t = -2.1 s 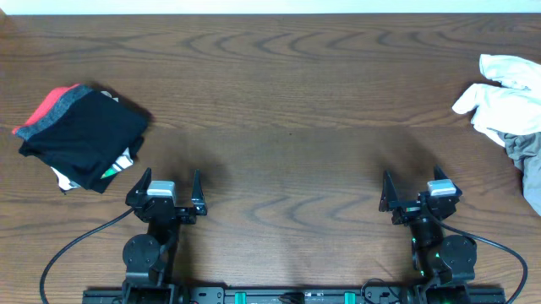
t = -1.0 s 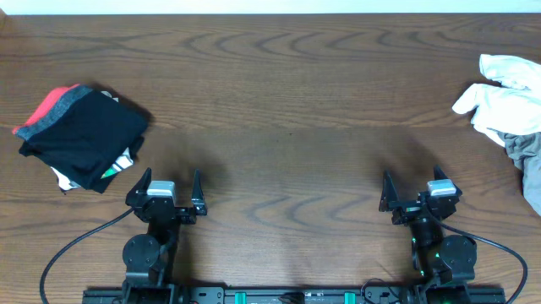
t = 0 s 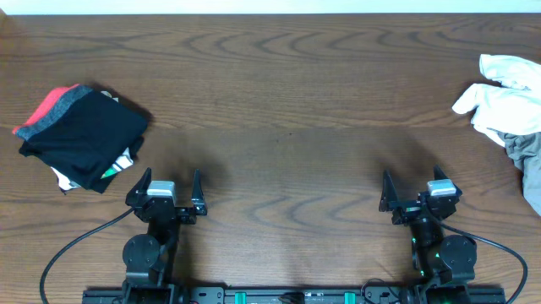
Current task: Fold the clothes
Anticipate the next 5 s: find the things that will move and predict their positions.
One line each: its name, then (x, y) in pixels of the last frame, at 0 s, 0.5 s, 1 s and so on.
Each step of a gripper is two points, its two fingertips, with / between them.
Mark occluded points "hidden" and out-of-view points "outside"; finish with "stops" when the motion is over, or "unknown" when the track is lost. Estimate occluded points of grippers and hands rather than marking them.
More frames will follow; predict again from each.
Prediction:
robot's left gripper: (152, 170)/(197, 172) (152, 170)/(197, 172) (152, 170)/(197, 172) (152, 170)/(197, 172) (153, 172)/(196, 171) (152, 153)/(199, 155) (162, 161)/(207, 162) (163, 160)/(208, 162) (164, 156)/(208, 157) (167, 151)/(210, 152) (169, 149)/(212, 150)
robot's right gripper: (386, 172)/(432, 167) (386, 172)/(432, 167) (386, 172)/(432, 167) (386, 172)/(432, 167) (382, 175)/(427, 169) (399, 161)/(449, 158) (393, 152)/(441, 151) (488, 121)/(533, 147) (519, 132)/outside (524, 124)/outside (531, 130)/(531, 130)

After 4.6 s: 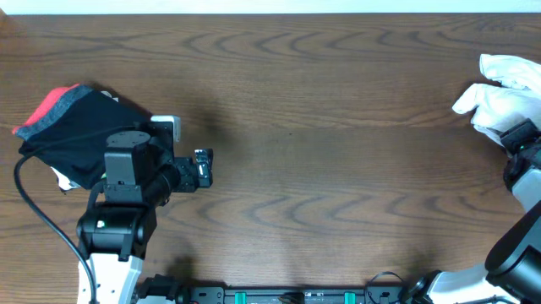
white Puma t-shirt: (507, 98) (502, 94) (498, 91) (499, 87) (443, 97) (342, 131) (321, 146) (321, 146) (322, 146) (323, 146) (318, 142)
grey garment: hidden hidden (522, 154) (521, 149) (516, 134) (511, 122) stops
robot's left gripper: (168, 150)/(211, 151) (169, 149)/(212, 150) (169, 149)/(212, 150) (169, 149)/(212, 150) (169, 149)/(212, 150) (169, 149)/(212, 149) (169, 150)/(212, 151) (204, 177)/(237, 176) (253, 198)/(284, 201) (282, 209)/(283, 210) (196, 170)/(197, 169)
robot's right gripper: (523, 125)/(539, 144) (529, 127)/(529, 127) (516, 107)/(516, 107) (512, 99)/(512, 99) (459, 29)/(459, 29) (340, 117)/(347, 113) (372, 139)/(392, 140) (389, 158)/(415, 162) (386, 168)/(412, 172) stops

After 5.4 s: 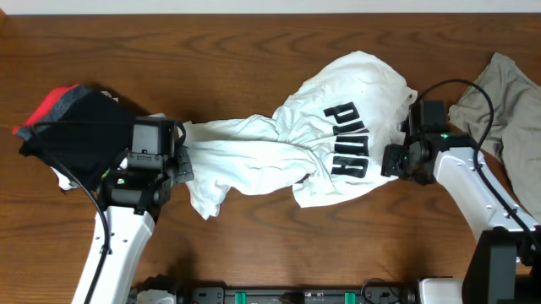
white Puma t-shirt: (312, 139) (310, 139) (304, 138) (304, 132) (305, 128) (306, 130) (306, 130) (306, 130) (308, 134) (311, 140) (315, 147)
robot's left gripper: (168, 159)/(169, 159) (159, 144)/(160, 144) (142, 142)/(143, 142) stops
robot's right gripper: (384, 166)/(409, 171) (380, 167)/(405, 171) (388, 166)/(393, 167) (416, 165)/(416, 165) (415, 129)/(432, 133) (376, 164)/(392, 165) (333, 184)/(347, 180) (324, 176)/(337, 172) (345, 187)/(345, 187) (387, 188)/(387, 188) (348, 210)/(362, 204)

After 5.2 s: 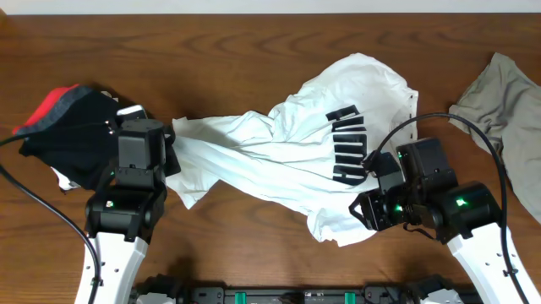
white Puma t-shirt: (316, 149) (316, 149) (314, 151) (315, 152) (318, 153) (330, 155) stops
robot's left gripper: (145, 145)/(146, 144) (143, 145)/(148, 144) (143, 146)/(149, 144) (147, 151)/(156, 149) (150, 158)/(162, 155) (174, 178)/(186, 175) (184, 200)/(195, 195) (187, 199)/(200, 193) (189, 206)/(206, 197) (194, 207)/(203, 203) (197, 203)/(198, 202)
robot's right gripper: (351, 209)/(367, 204) (380, 203)/(399, 209) (378, 202)/(396, 208) (377, 203)/(390, 207) (395, 199)/(395, 199) (423, 198)/(423, 198) stops

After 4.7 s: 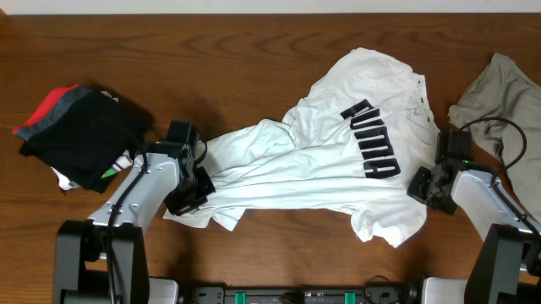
white Puma t-shirt: (330, 155) (331, 149) (329, 161) (325, 186) (305, 198) (312, 141) (348, 38) (331, 72) (324, 93) (323, 101) (321, 107)
robot's left gripper: (199, 204)/(199, 204) (193, 183)/(194, 183) (156, 146)/(157, 145) (94, 150)/(95, 149) (93, 137)/(94, 136) (172, 21)/(173, 21) outside (180, 105)/(181, 105) (190, 169)/(191, 169) (194, 157)/(195, 157) (194, 116)/(195, 116)
robot's right gripper: (424, 197)/(424, 197) (422, 202)/(422, 202) (482, 161)/(482, 161) outside outside (486, 58)/(486, 58) outside (470, 122)/(470, 122) (441, 186)/(441, 186) (437, 177)/(437, 177) (438, 133)/(438, 133)

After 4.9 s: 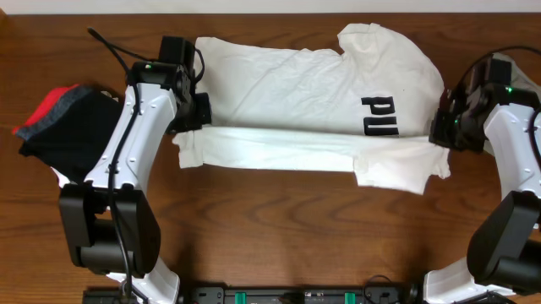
white Puma t-shirt: (321, 107) (320, 105) (320, 103) (320, 103) (320, 103) (320, 104) (321, 108) (323, 114) (326, 119) stops
robot's left gripper: (194, 122)/(195, 122) (195, 102)/(196, 102) (187, 114)/(208, 111) (185, 130)/(206, 127) (190, 139)/(207, 136) (183, 146)/(199, 145) (168, 155)/(184, 155) (168, 175)/(170, 175) (175, 169)/(176, 169) (211, 139)/(212, 139) (219, 149)/(220, 149)
robot's right gripper: (438, 140)/(438, 140) (440, 120)/(440, 120) (425, 127)/(438, 131) (429, 131)/(442, 135) (412, 130)/(418, 132) (409, 152)/(416, 153) (420, 154)/(425, 156) (420, 170)/(429, 173) (421, 185)/(431, 188) (439, 168)/(451, 173) (441, 182)/(455, 190)

